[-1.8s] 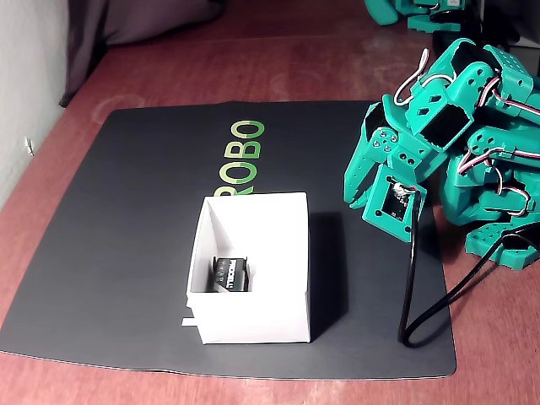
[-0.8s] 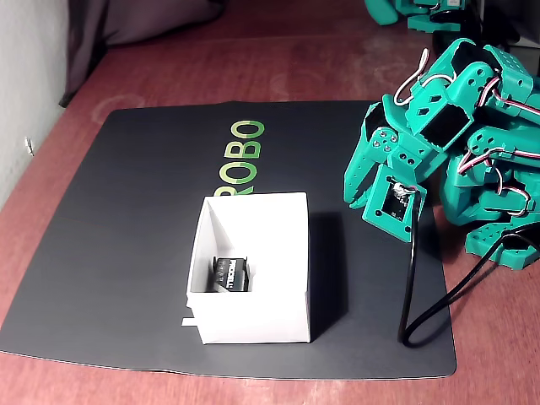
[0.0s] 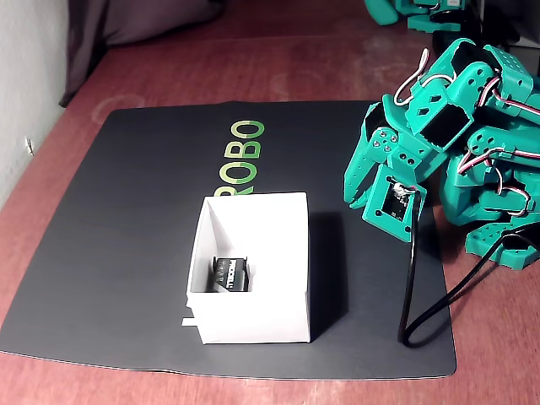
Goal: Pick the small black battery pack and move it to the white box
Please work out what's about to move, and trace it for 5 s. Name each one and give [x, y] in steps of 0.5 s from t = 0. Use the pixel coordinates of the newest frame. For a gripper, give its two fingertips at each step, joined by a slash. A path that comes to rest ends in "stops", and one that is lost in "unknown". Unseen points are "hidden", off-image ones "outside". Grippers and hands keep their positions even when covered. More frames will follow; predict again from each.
small black battery pack: [230, 278] [230, 278] [230, 278] [230, 278] [243, 250] [263, 204] [284, 159] [288, 149] stops
gripper: [348, 204]/[348, 204] [348, 204]/[348, 204] [348, 204]/[348, 204] [348, 204]/[348, 204] [348, 204]/[348, 204] [348, 204]/[348, 204] [348, 204]/[348, 204] [348, 204]/[348, 204] [348, 206]/[347, 206] [309, 61]/[309, 61] [285, 57]/[285, 57]

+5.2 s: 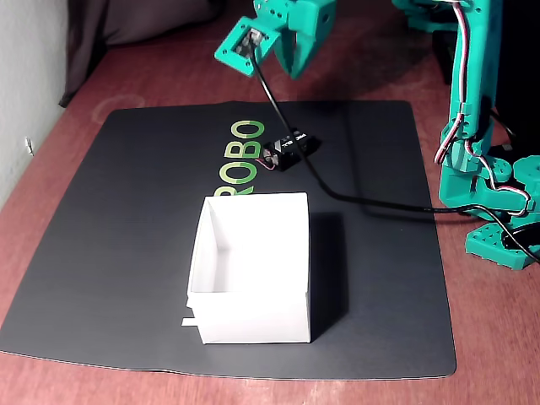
small black battery pack: [288, 149] [288, 149] [288, 149] [288, 149] [287, 149] [284, 149] [283, 147] [282, 145] [286, 144] [275, 90] [263, 92]
gripper: [288, 81]/[288, 81] [290, 103]/[284, 100] [296, 125]/[279, 113] [293, 151]/[274, 141] [303, 163]/[284, 155] [297, 167]/[278, 157] [296, 164]/[285, 158] [296, 162]/[287, 157] [297, 160]/[288, 154] [276, 110]/[265, 103] [223, 36]/[207, 28]

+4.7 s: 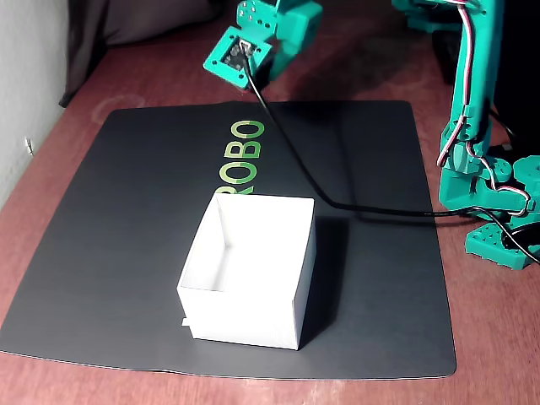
small black battery pack: [268, 62] [259, 113] [250, 164] [249, 193] [253, 208] [256, 226] [242, 245] [249, 262] [248, 265] [246, 264] [240, 268]
gripper: [259, 75]/[247, 67] [214, 45]/[200, 40] [234, 158]/[233, 168] [256, 206]/[248, 213] [256, 212]/[238, 208] [258, 232]/[239, 228] [249, 251]/[230, 246] [260, 266]/[241, 263] [257, 267]/[236, 263] [257, 267]/[236, 263] [257, 268]/[226, 262]

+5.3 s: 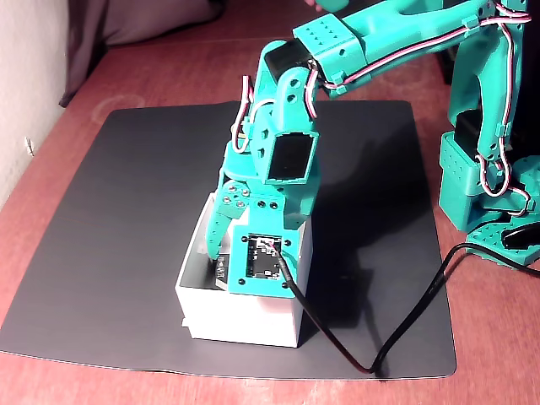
gripper: [257, 267]/[225, 261] [223, 188]/[191, 169] [283, 143]/[252, 124] [337, 161]/[311, 141] [347, 182]/[322, 171] [346, 204]/[322, 194] [345, 210]/[321, 197] [347, 214]/[331, 205] [350, 214]/[350, 214] stops

